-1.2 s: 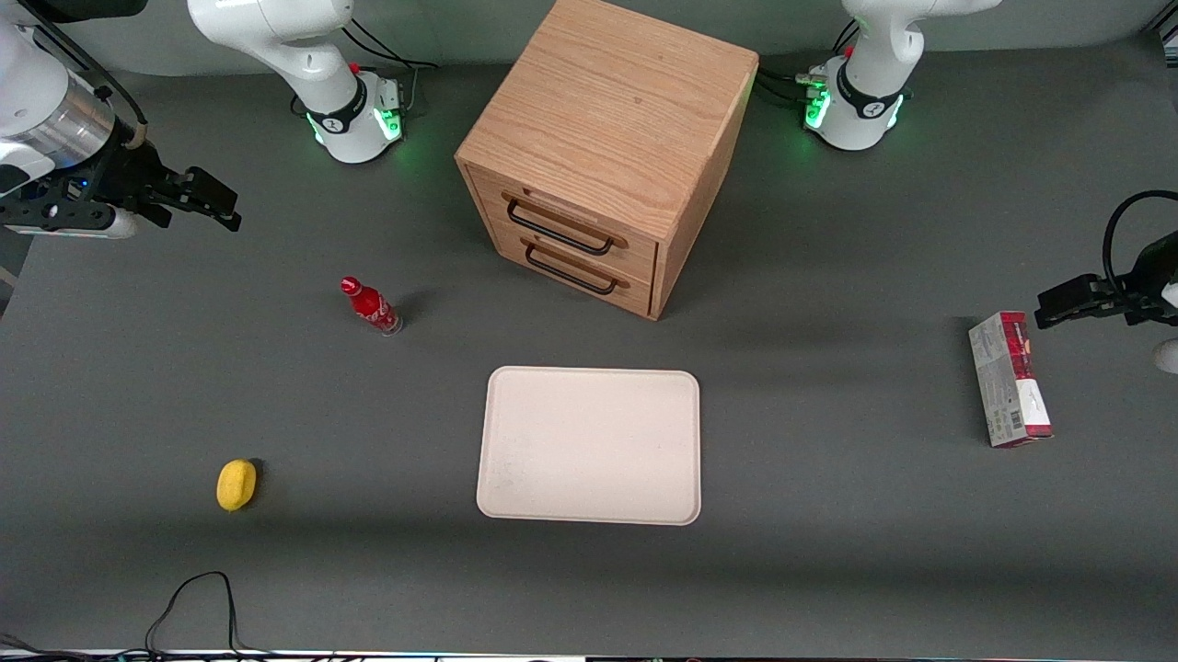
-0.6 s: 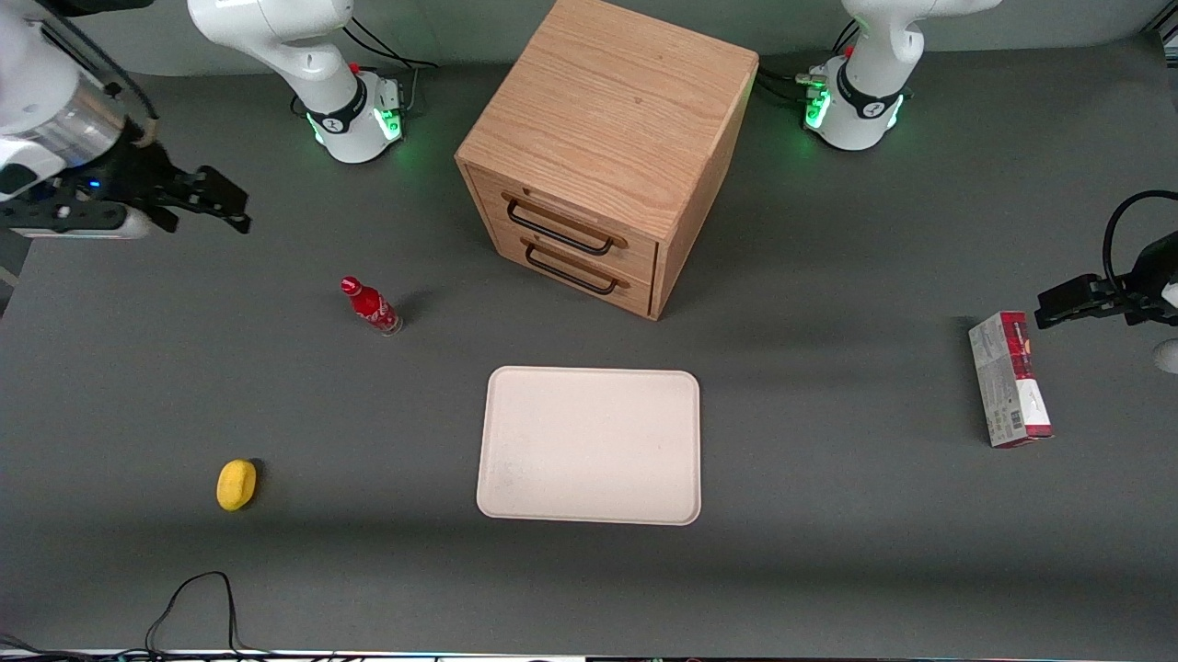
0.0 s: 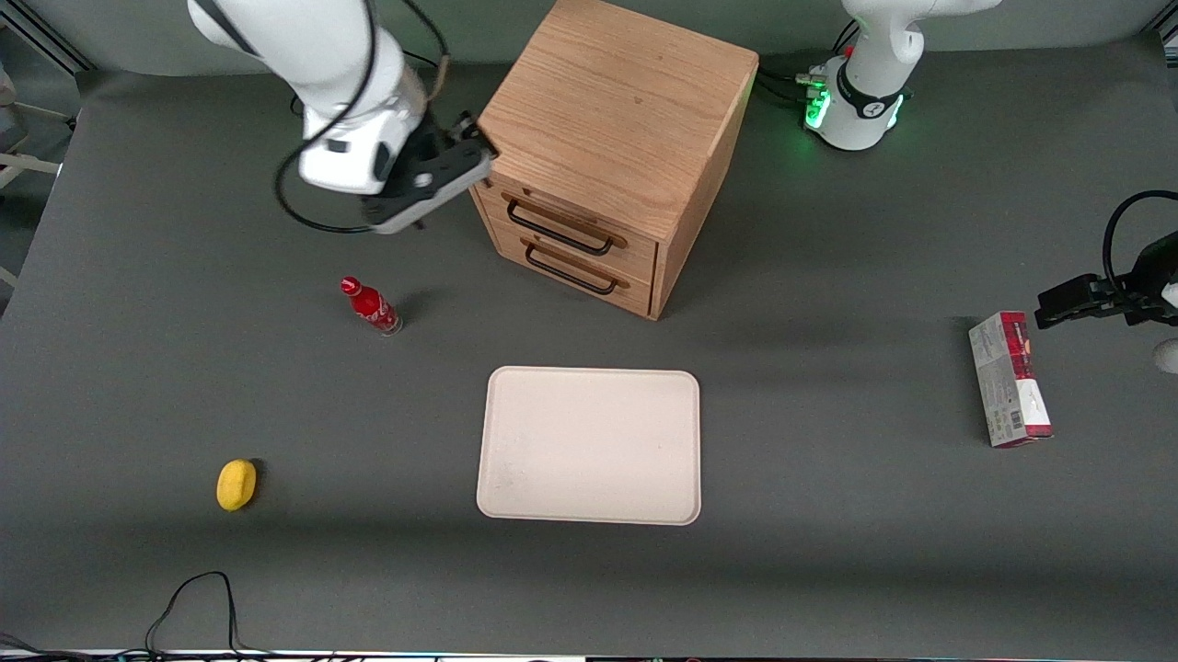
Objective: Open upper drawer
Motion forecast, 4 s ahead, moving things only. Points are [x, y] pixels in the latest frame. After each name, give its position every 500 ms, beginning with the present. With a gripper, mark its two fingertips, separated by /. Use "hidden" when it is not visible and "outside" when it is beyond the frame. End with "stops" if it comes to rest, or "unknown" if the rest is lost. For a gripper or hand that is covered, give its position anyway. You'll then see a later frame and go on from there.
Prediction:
wooden upper drawer with black handle: [595, 154] [595, 154] [595, 154] [595, 154] [587, 168] [576, 190] [550, 242] [539, 264] [531, 278]
gripper: [427, 221]/[488, 181] [491, 234]/[529, 179] [526, 259]/[558, 209] [524, 267]/[554, 217] [521, 275]/[549, 225] [508, 315]/[535, 264] [455, 385]/[480, 330] [434, 410]/[461, 354] [316, 409]/[366, 349]

